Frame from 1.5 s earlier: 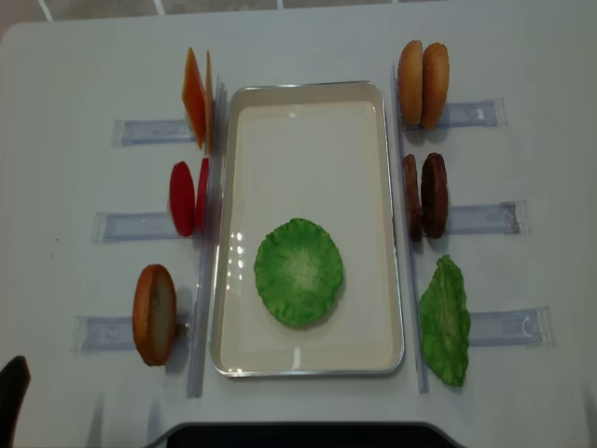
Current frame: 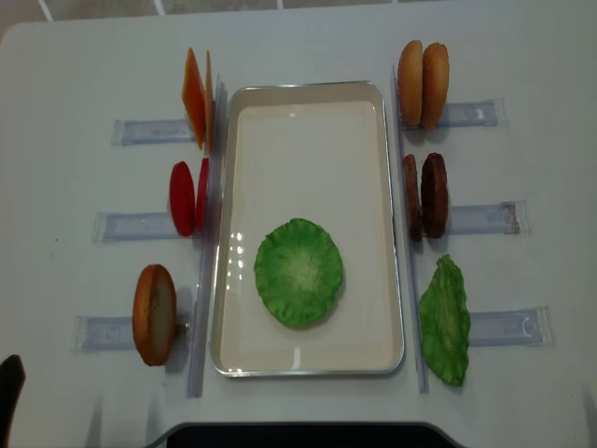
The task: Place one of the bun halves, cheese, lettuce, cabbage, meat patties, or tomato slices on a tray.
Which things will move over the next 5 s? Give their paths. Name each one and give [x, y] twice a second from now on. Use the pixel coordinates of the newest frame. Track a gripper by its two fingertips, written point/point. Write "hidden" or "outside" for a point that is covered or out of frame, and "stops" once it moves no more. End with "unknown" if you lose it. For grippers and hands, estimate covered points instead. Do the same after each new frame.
black robot gripper: [18, 357]/[0, 367] [33, 304]/[3, 320] [60, 223]/[13, 246] [93, 165]/[49, 173] [116, 157]/[74, 166] [175, 163]/[133, 168] [202, 173]/[161, 178] [214, 181]/[174, 185] [222, 190]/[185, 193] [221, 194]/[189, 196] [210, 192]/[195, 193]

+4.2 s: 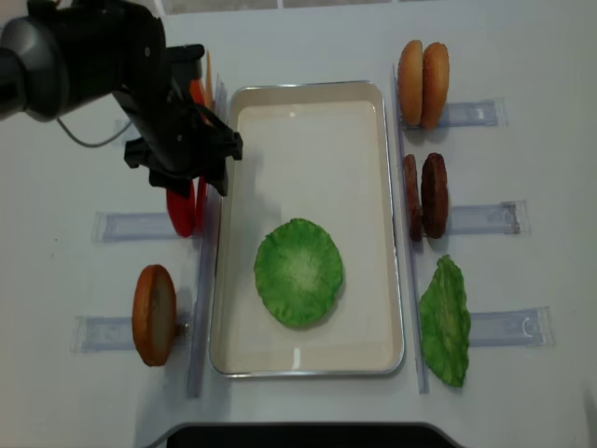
red tomato slice: [202, 194] [202, 194] [200, 194] [198, 189] [190, 187] [182, 185] [171, 224] [239, 231] [313, 225] [322, 261] [291, 261]
black robot gripper: [224, 195]/[188, 197] [219, 193]/[191, 195] [204, 191]/[198, 192] [205, 185]/[198, 186] [193, 184]/[187, 185] [181, 184]/[175, 185] [170, 224]/[164, 226] [238, 225]/[233, 230] [309, 214]/[306, 219] [319, 250]/[316, 256] [287, 252]/[284, 257]

